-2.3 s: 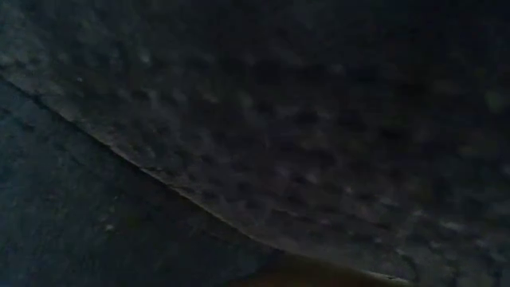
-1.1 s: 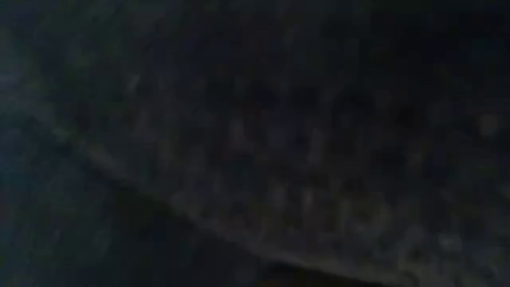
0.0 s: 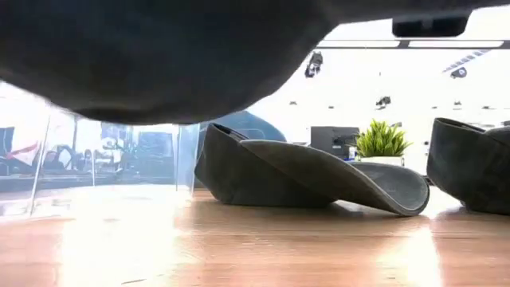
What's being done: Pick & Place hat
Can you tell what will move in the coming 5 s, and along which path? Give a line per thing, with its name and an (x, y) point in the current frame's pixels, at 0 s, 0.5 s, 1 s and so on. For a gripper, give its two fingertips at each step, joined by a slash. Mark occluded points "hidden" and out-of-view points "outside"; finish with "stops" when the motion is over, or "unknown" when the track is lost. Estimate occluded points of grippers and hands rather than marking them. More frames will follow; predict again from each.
dark navy baseball cap: (187, 36) (244, 9) (250, 6) hidden hidden hidden hidden hidden hidden hidden hidden

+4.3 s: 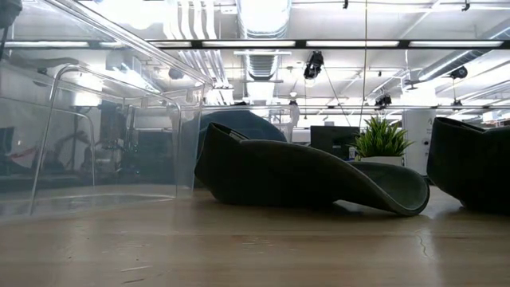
dark navy baseball cap: hidden hidden hidden (232, 25) (242, 70) (239, 71) (240, 82) (240, 92) stops
left gripper: outside outside outside (226, 31)/(231, 27) (242, 73)/(248, 69) (242, 72)/(248, 69) (241, 82)/(247, 79) (241, 92)/(246, 89) (242, 92)/(247, 89) stops

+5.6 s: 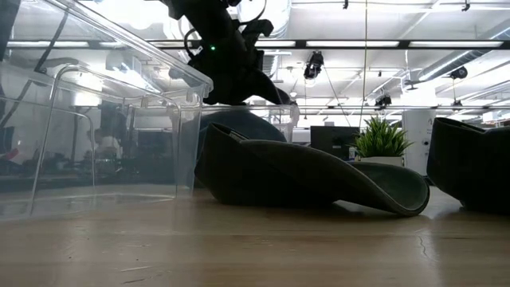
dark navy baseball cap: (239, 86) (237, 99) (236, 105) (236, 112) (234, 116) (234, 116) (234, 117) (233, 119) (233, 121) (232, 130) (231, 128)
left gripper: (241, 88)/(250, 83) (237, 97)/(265, 81) (253, 89)/(273, 72) (262, 73)/(274, 56) (241, 43)/(255, 26) (227, 88)/(244, 77) (226, 115)/(244, 107) (224, 115)/(243, 111) (228, 87)/(244, 85) (226, 106)/(243, 104) (219, 65)/(235, 58)

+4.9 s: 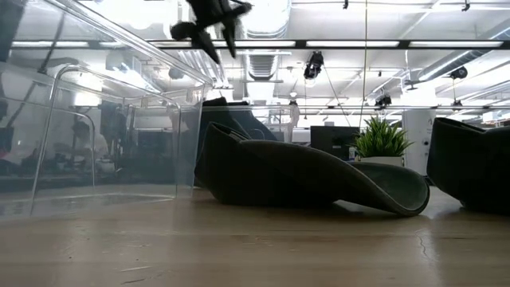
dark green baseball cap: (486, 167) (486, 167) (486, 167) (486, 167) (486, 167) (486, 167) (485, 166) (484, 167) (475, 143) (430, 12) hidden

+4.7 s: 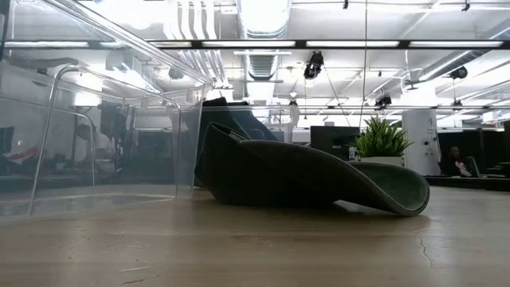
dark green baseball cap: hidden hidden hidden hidden hidden hidden hidden hidden hidden (175, 12) (108, 44)

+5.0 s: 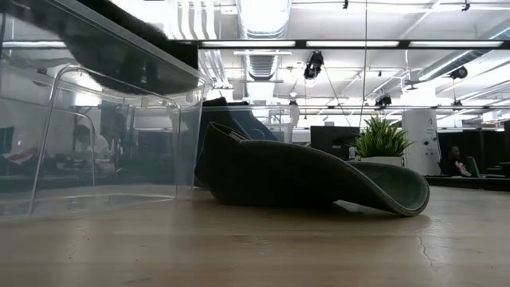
dark green baseball cap: (108, 44) (99, 67) (91, 91) (84, 111) (87, 113) (94, 112) (82, 129) (78, 134) stops
right gripper: outside outside outside (44, 71)/(52, 68) (48, 74)/(56, 71) (63, 70)/(71, 67) (64, 55)/(76, 44) outside (379, 60)/(391, 77) (363, 99)/(379, 119) (361, 148)/(379, 158)

